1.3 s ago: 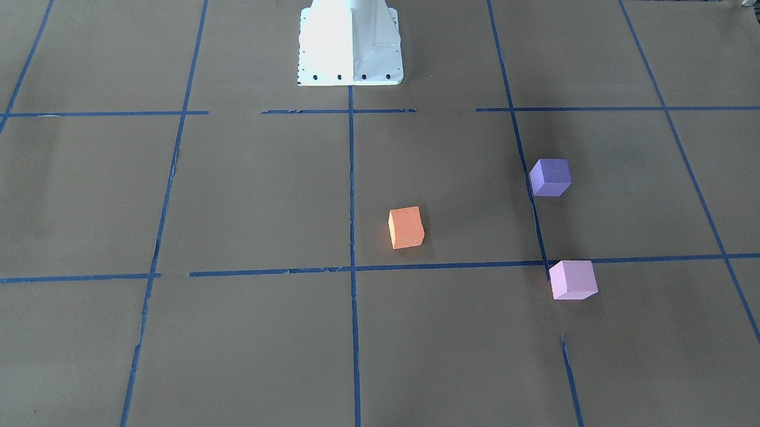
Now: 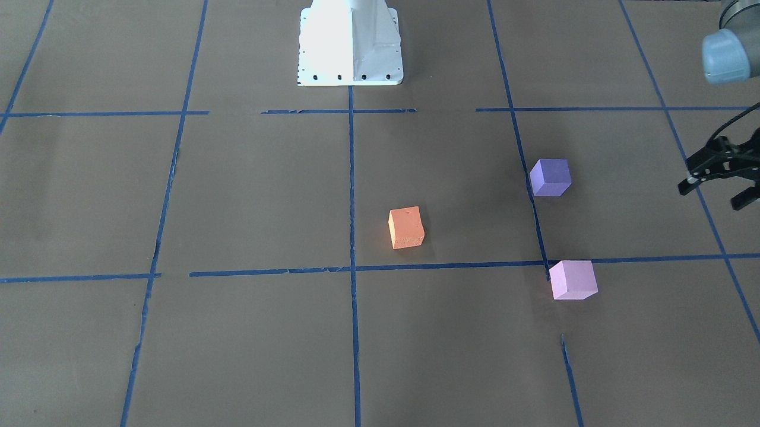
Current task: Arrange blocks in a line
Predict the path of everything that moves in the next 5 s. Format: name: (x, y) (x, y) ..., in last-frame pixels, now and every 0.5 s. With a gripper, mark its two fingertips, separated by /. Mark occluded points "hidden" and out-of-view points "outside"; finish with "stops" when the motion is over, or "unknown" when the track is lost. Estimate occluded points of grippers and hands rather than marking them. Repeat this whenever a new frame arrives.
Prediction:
orange block: (406, 228) (406, 228) (406, 228) (406, 228) (406, 228) (450, 226) (505, 224) (560, 222) (561, 224) stops
robot's left gripper: (731, 207)/(681, 192) (552, 220)/(507, 217) (452, 225)/(409, 231) (428, 225)/(386, 232) (426, 229)/(386, 237) (416, 229)/(389, 233) (490, 221)/(464, 223) (569, 227)/(543, 226) (573, 234)/(549, 233) (582, 231)/(541, 229) (661, 232)/(612, 230)

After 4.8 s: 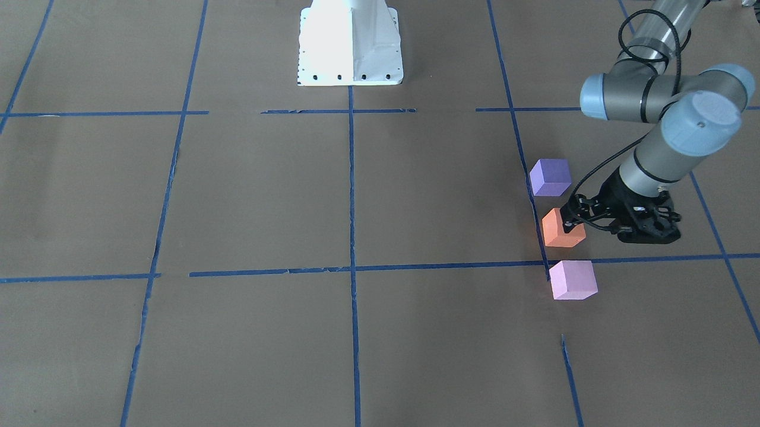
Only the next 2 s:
robot's left gripper: (606, 233)/(563, 231) (757, 225)/(700, 219) outside outside outside

